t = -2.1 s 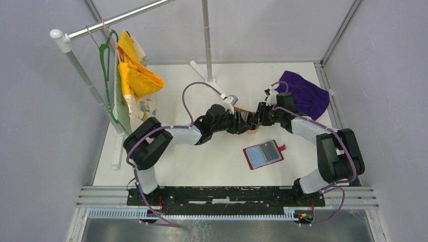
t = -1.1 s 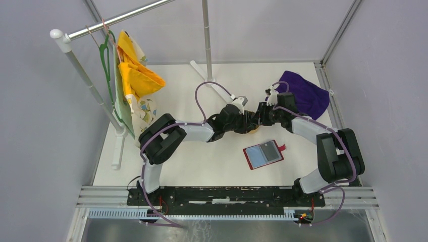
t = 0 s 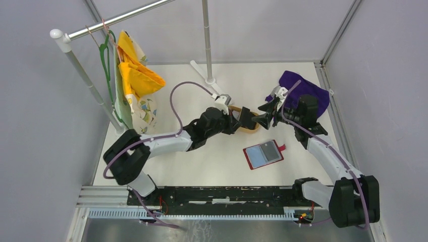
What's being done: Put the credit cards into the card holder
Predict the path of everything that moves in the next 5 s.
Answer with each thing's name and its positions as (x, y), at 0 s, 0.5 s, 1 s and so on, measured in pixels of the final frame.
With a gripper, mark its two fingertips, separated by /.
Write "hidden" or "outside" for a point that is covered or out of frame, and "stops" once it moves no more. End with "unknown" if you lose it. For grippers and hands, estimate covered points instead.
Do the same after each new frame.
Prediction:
black credit card: (247, 118) (234, 127) (231, 133) (233, 135) (232, 138) (232, 141) (233, 144) (234, 146) (234, 148) (241, 159) (247, 161)
robot's left gripper: (241, 124)/(241, 124) (227, 138)/(227, 138) (227, 140)/(227, 140) (230, 143)/(230, 143) (213, 131)/(223, 140) (213, 135)/(225, 145) (222, 135)/(230, 145) (231, 143)/(233, 145) (232, 144)/(232, 144) (238, 156)/(238, 156) (245, 158)/(245, 158)
robot's right gripper: (252, 118)/(258, 108) (240, 146)/(240, 131) (236, 143)/(235, 134) (234, 140)/(234, 140) (233, 141)/(233, 141) (234, 144)/(234, 144) (235, 147)/(235, 147) (236, 148)/(236, 148) (240, 147)/(238, 135) (270, 146)/(274, 131) (274, 154)/(277, 141)

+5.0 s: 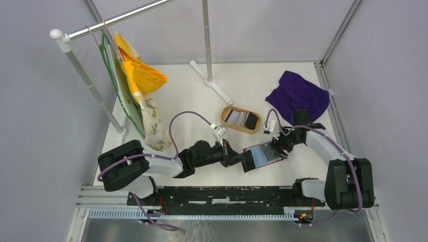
black credit card: (247, 161) (248, 158) (249, 156) (248, 154) (239, 149) (231, 145) (235, 151) (237, 155) (236, 154) (237, 155) (238, 157)
red card holder: (263, 154) (263, 154) (263, 154) (261, 157) (259, 159) (257, 160) (256, 160) (248, 158) stops
robot's left gripper: (245, 158)/(245, 158) (246, 155)/(246, 155) (247, 153)/(247, 153) (246, 151)/(246, 151) (237, 151)/(237, 151) (228, 142)/(228, 142) (232, 150)/(232, 150) (235, 153)/(235, 153) (232, 150)/(232, 150) (234, 152)/(234, 152) (235, 153)/(235, 153)
robot's right gripper: (274, 154)/(277, 141) (275, 154)/(280, 142) (276, 152)/(280, 143) (272, 150)/(274, 147) (266, 149)/(268, 139) (272, 166)/(267, 147) (273, 164)/(270, 148) (262, 163)/(260, 152) (253, 149)/(252, 132) (259, 156)/(258, 143) (263, 160)/(261, 147)

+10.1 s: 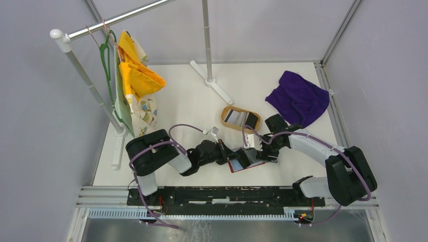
robot's right gripper: (264, 161)/(262, 149) (264, 161)/(262, 149) (264, 161)/(262, 149) (264, 161)/(262, 149) (264, 161)/(262, 149) (264, 161)/(262, 149) (264, 161)/(262, 149) (264, 162)/(262, 148) (249, 160)/(246, 152) (240, 166)/(240, 166) (243, 160)/(243, 160)

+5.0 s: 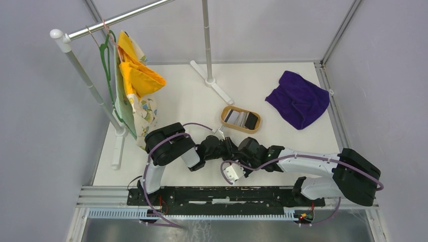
robot's left gripper: (246, 157)/(248, 156) (246, 157)/(248, 155) (241, 153)/(244, 152) (223, 136)/(231, 139) (210, 133)/(225, 138) (208, 132)/(223, 138) (209, 139)/(223, 144) (210, 142)/(223, 147) (212, 145)/(225, 149) stops
robot's right gripper: (243, 160)/(242, 160) (249, 157)/(249, 157) (252, 153)/(252, 150) (255, 147)/(256, 135) (242, 116)/(247, 100) (247, 115)/(256, 102) (253, 109)/(266, 100) (252, 109)/(265, 106) (245, 115)/(258, 112) (244, 120)/(256, 118) (248, 117)/(256, 116)

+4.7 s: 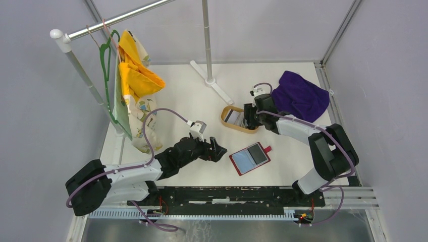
oval wooden tray of cards: (241, 120) (241, 120) (241, 120) (245, 118) (249, 117) (253, 116) stops
robot's right gripper: (245, 120)/(255, 119) (251, 116)/(258, 116) (245, 120)/(254, 120) (250, 118)/(256, 119) (260, 115)/(267, 115) (258, 116)/(266, 116) (265, 113)/(269, 113) (271, 111)/(274, 112) stops

